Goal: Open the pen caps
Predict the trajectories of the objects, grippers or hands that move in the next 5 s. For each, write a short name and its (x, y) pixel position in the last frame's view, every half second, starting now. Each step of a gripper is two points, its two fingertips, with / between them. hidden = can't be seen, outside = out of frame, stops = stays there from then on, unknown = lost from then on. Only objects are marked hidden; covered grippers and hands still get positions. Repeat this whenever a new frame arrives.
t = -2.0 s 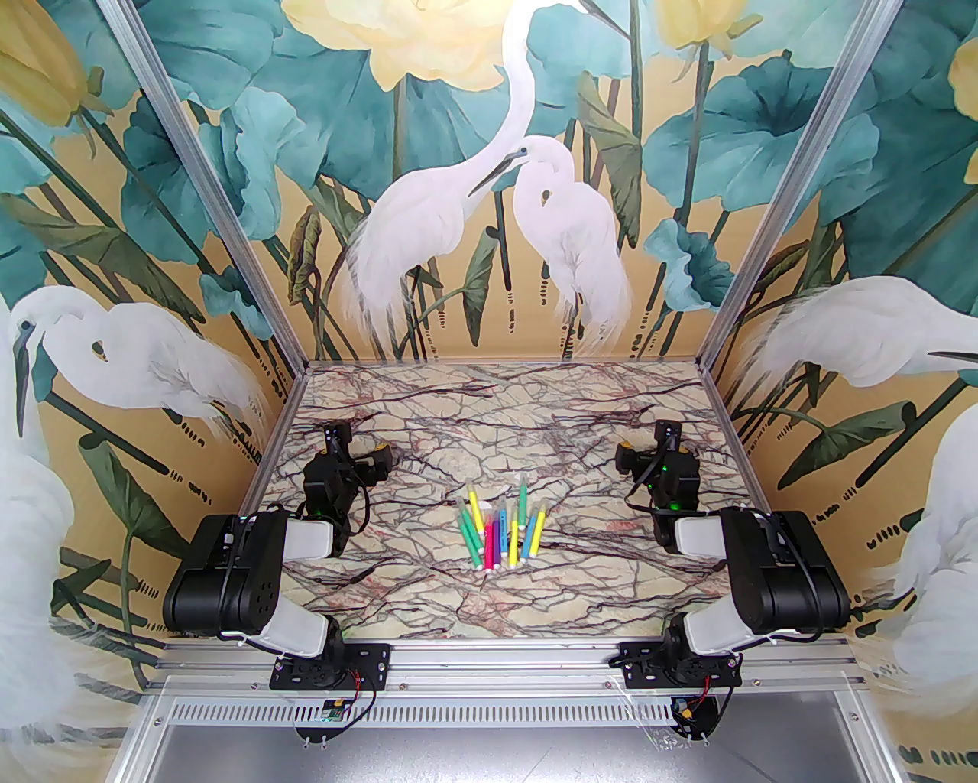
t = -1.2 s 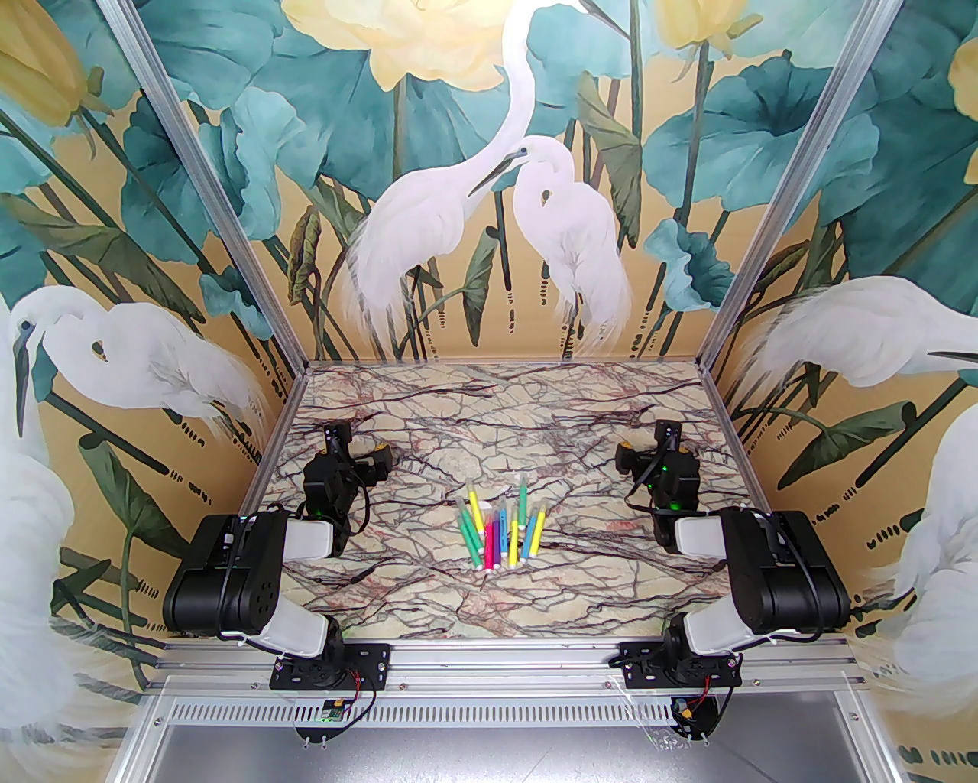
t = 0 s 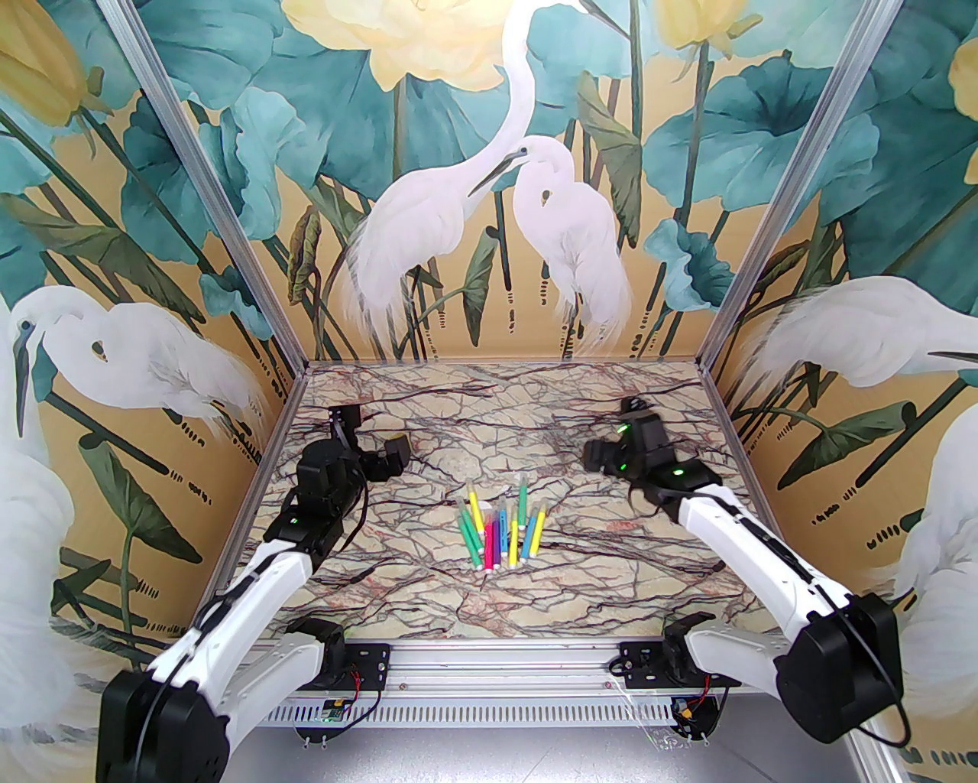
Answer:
yellow highlighter: (538, 531) (538, 531) (538, 531) (538, 531) (542, 529) (552, 528) (552, 527) (552, 518) (546, 497) (534, 490) (523, 484)
clear pen cap: (544, 506) (544, 506) hidden hidden hidden hidden hidden hidden (534, 471) (520, 465) (506, 460)
left gripper: (406, 445)/(408, 456) (425, 462)/(425, 479) (430, 467)/(430, 484) (431, 468)/(431, 485) (430, 468)/(430, 485) (428, 468)/(428, 485) (428, 468)/(428, 484) (432, 464)/(432, 481) (452, 457)/(451, 474) (482, 452)/(479, 468) (511, 446)/(507, 461)
right gripper: (585, 462)/(590, 448) (550, 515)/(553, 501) (536, 529)/(545, 518) (533, 535)/(547, 528) (536, 537)/(551, 532) (547, 535)/(558, 532) (551, 534)/(557, 533) (550, 525)/(557, 524) (544, 504)/(550, 502) (533, 497)/(539, 493) (521, 489)/(527, 484)

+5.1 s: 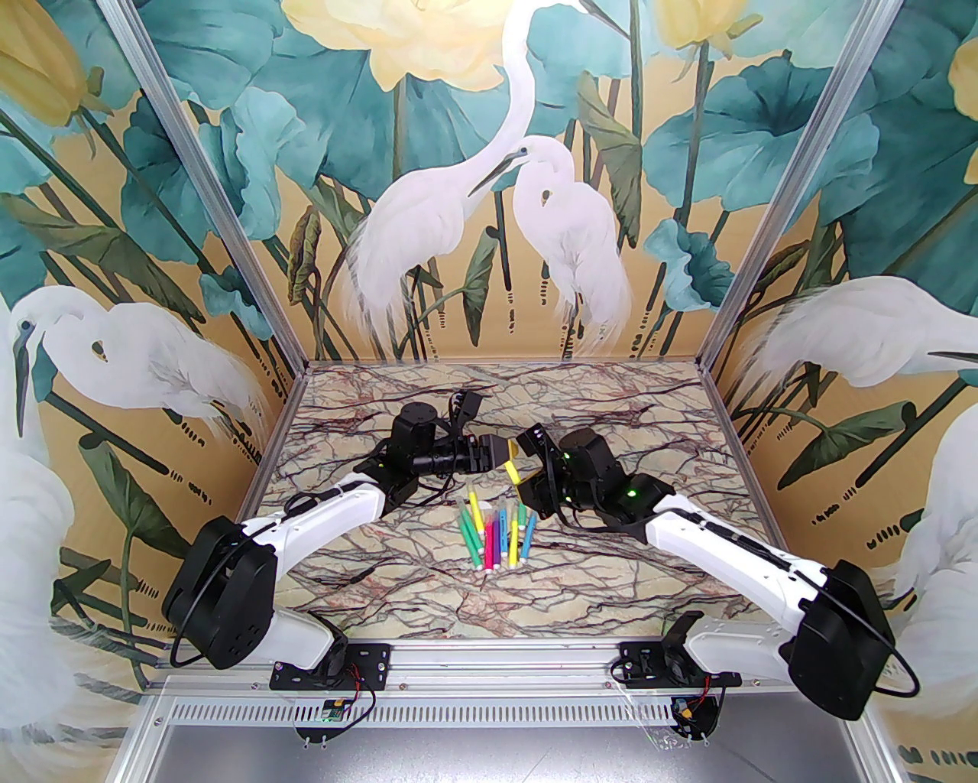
yellow highlighter: (521, 483) (521, 483) (521, 483) (522, 483) (522, 482) (530, 478) (564, 457) (599, 440) (624, 433) (630, 438) (629, 444)
left gripper: (515, 445)/(510, 460) (515, 445)/(510, 460) (513, 448)/(510, 459) (514, 449)/(512, 457) (515, 449)/(514, 456) (506, 446)/(506, 450) (458, 425)/(458, 430) (408, 420)/(409, 424) (375, 435)/(378, 438) (373, 443)/(377, 447) (373, 448)/(377, 451)
right gripper: (520, 488)/(526, 483) (520, 488)/(526, 483) (520, 488)/(526, 483) (519, 487)/(526, 482) (518, 486)/(526, 481) (525, 481)/(533, 477) (561, 463)/(568, 461) (596, 447)/(603, 446) (621, 439)/(628, 439) (627, 442)/(633, 442) (626, 446)/(633, 446)

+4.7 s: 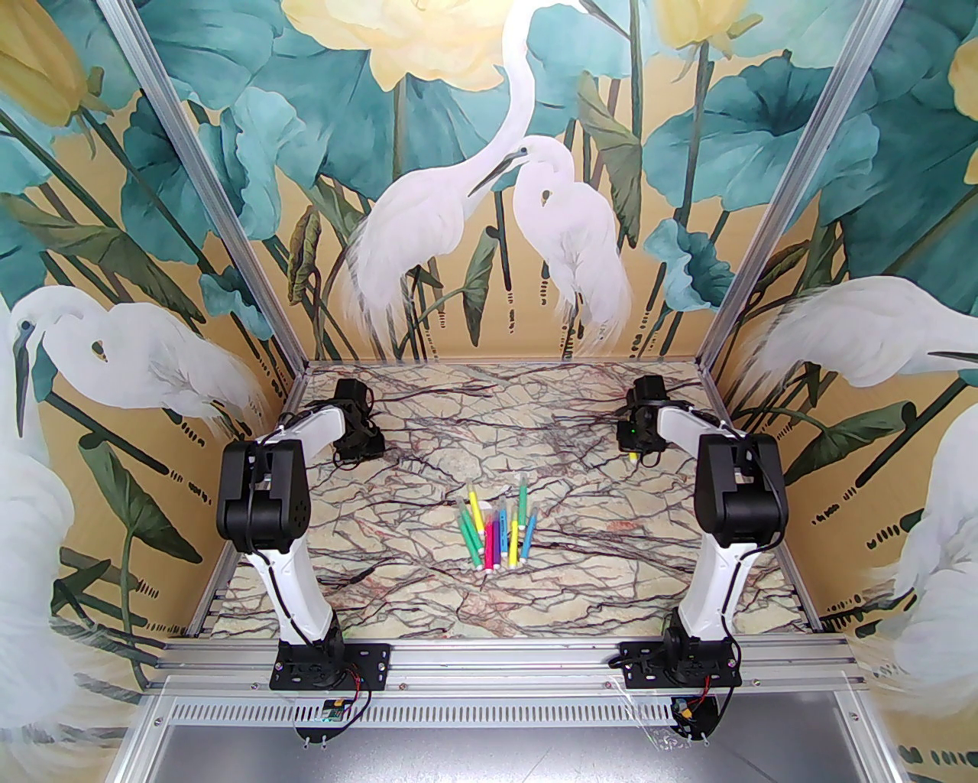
left gripper: (373, 447)/(377, 450) (373, 450)/(377, 453) (371, 448)/(382, 455) (374, 440)/(387, 452) (408, 439)/(413, 454) (427, 444)/(428, 461) stops
right gripper: (627, 443)/(633, 443) (625, 448)/(633, 448) (614, 443)/(625, 442) (589, 450)/(602, 447) (546, 493)/(559, 487) (527, 521)/(540, 515) (523, 530)/(537, 525) (526, 533)/(540, 530) (529, 537)/(543, 534) (535, 537)/(544, 535) (540, 533)/(546, 532)

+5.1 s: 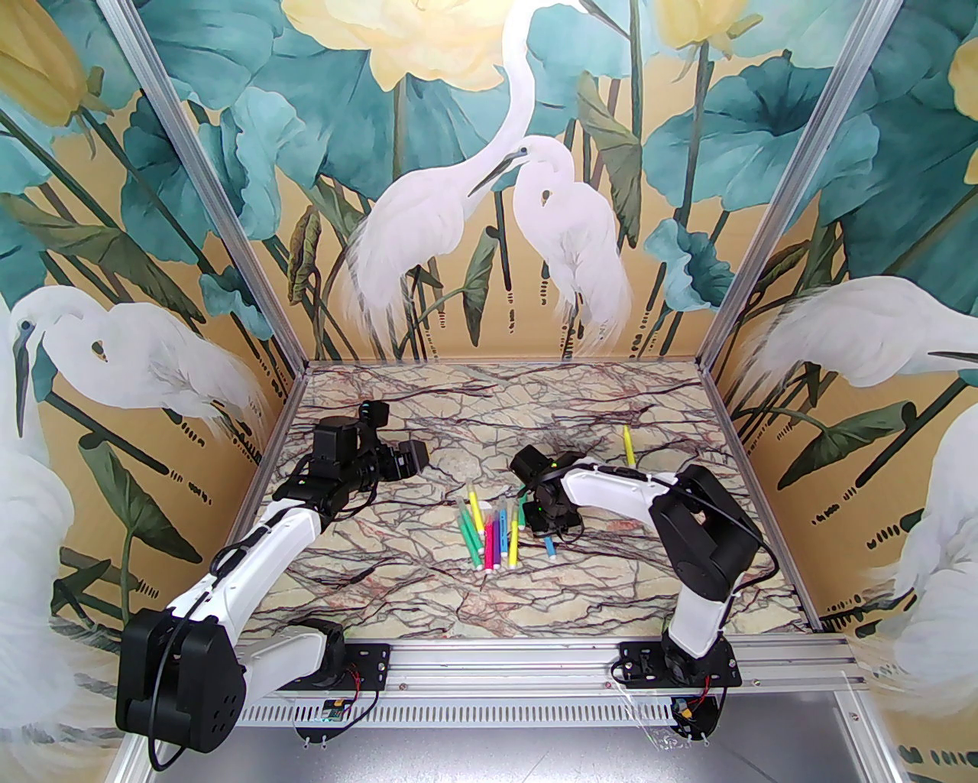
blue highlighter: (544, 529) (542, 515) (527, 486) (518, 480) (516, 482) (516, 482) (516, 482) (525, 487) (535, 493) (562, 476) (594, 445)
clear pen cap: hidden hidden (516, 462) (509, 456) (504, 457) (505, 457) (506, 456) (498, 441) (487, 422) (481, 411) hidden
left gripper: (425, 448)/(425, 465) (448, 448)/(446, 463) (495, 450)/(491, 465) (512, 445)/(507, 460) (513, 445)/(509, 460) (513, 447)/(510, 458) (512, 449)/(512, 455) (503, 436)/(503, 440) (491, 419)/(491, 423) (458, 414)/(458, 418) (413, 433)/(416, 436)
right gripper: (541, 532)/(547, 531) (539, 518)/(546, 517) (526, 492)/(532, 489) (515, 485)/(521, 482) (513, 486)/(520, 483) (513, 486)/(520, 483) (512, 485)/(520, 482) (520, 490)/(528, 487) (530, 496)/(538, 493) (558, 480)/(565, 478) (591, 449)/(597, 449)

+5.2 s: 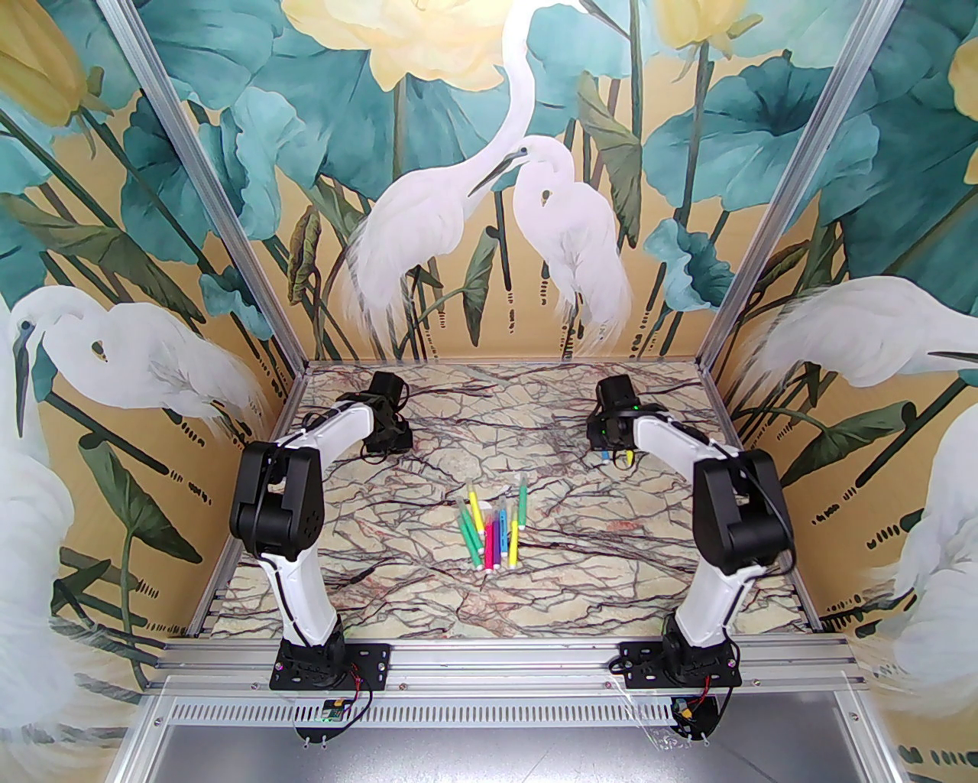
left gripper: (400, 442)/(405, 445) (393, 447)/(397, 450) (393, 448)/(397, 451) (392, 448)/(398, 451) (388, 445)/(403, 454) (396, 438)/(409, 449) (411, 437)/(418, 452) (423, 444)/(425, 460) stops
right gripper: (599, 442)/(605, 442) (611, 447)/(617, 447) (611, 443)/(617, 443) (610, 446)/(620, 446) (608, 447)/(622, 447) (599, 444)/(613, 443) (563, 464)/(577, 461) (524, 495)/(537, 490) (521, 500)/(535, 496) (519, 504)/(533, 501) (521, 505)/(531, 503)

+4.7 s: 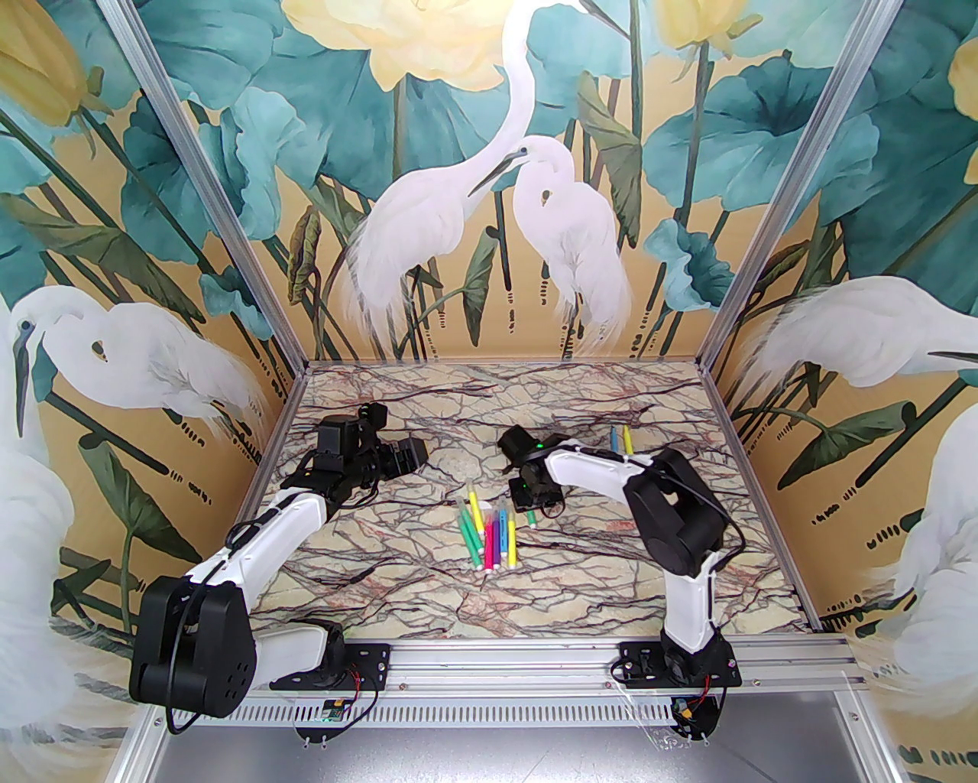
green highlighter: (526, 502) (526, 502) (530, 499) (528, 488) (517, 476) (510, 473) (509, 473) (511, 473) (516, 474) (528, 487) (561, 469)
clear pen cap: hidden hidden hidden (516, 459) (507, 453) (499, 450) (498, 450) (501, 449) (506, 446) (494, 422) hidden
left gripper: (425, 447)/(425, 462) (425, 447)/(425, 462) (437, 450)/(436, 465) (469, 448)/(467, 464) (498, 442)/(495, 457) (509, 440)/(506, 453) (509, 442)/(508, 450) (510, 443)/(510, 447) (512, 441)/(512, 446) (498, 418)/(498, 423) (459, 420)/(460, 425)
right gripper: (518, 506)/(532, 503) (523, 505)/(530, 503) (527, 504)/(534, 502) (526, 493)/(532, 491) (517, 482)/(523, 478) (510, 479)/(516, 474) (509, 479)/(515, 474) (509, 478)/(515, 473) (512, 478)/(518, 473) (524, 491)/(531, 486) (558, 474)/(564, 470)

